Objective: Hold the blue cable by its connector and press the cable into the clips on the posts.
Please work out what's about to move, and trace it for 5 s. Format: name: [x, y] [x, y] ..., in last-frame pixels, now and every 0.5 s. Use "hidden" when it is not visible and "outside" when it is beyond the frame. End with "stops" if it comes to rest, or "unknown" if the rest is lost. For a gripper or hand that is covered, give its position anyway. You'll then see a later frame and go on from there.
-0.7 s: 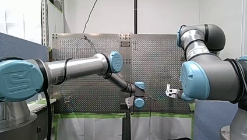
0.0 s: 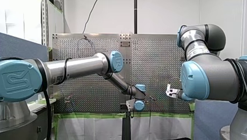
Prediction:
robot's left gripper: [142, 99] [146, 96] [145, 100] [151, 101] [154, 102] [154, 101] [154, 101] [155, 93] [147, 88] [142, 86] [140, 82]

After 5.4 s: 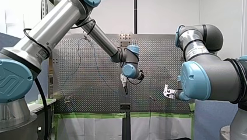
robot's left gripper: [141, 75] [139, 68] [136, 62] [132, 60] [124, 58] [118, 62] [112, 72] [107, 80] stops
robot's right gripper: [169, 94] [169, 93] [169, 93] [168, 89] [167, 81] [167, 74] [166, 66] [165, 56] stops

